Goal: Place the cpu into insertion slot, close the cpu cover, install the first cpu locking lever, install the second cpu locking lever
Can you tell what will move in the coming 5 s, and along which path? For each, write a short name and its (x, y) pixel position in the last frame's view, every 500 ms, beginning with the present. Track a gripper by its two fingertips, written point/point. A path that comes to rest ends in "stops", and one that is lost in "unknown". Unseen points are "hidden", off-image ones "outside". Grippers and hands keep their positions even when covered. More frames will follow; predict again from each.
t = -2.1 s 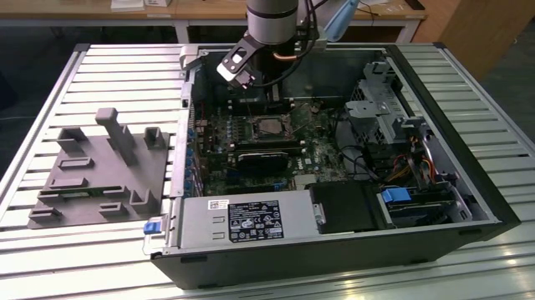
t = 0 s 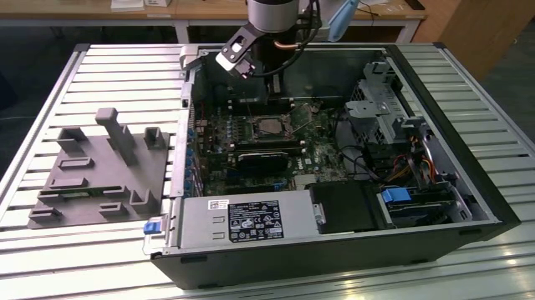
gripper: (273, 110)/(273, 110) (273, 109)/(273, 109) (276, 109)/(276, 109) (280, 109)/(280, 109) (284, 109)/(284, 108) (289, 108)/(288, 108) (293, 108)/(293, 108) (298, 108)/(298, 108) (303, 107)/(303, 107) (308, 107)/(308, 107) (313, 107)/(313, 107)

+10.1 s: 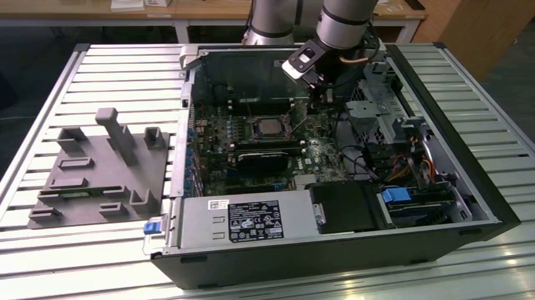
metal CPU locking lever: (300, 122) (298, 122) (294, 121) (290, 121) (287, 121) (284, 122) (283, 123) (279, 126) (277, 129) (276, 133) (275, 134)
gripper: (310, 116)/(310, 116) (308, 116)/(308, 116) (302, 117)/(302, 117) (295, 117)/(295, 117) (291, 117)/(291, 117) (290, 118)/(290, 117) (288, 118)/(288, 118) (282, 118)/(282, 118) (277, 119)/(277, 119) (274, 121)/(274, 121) (271, 123)/(271, 123)

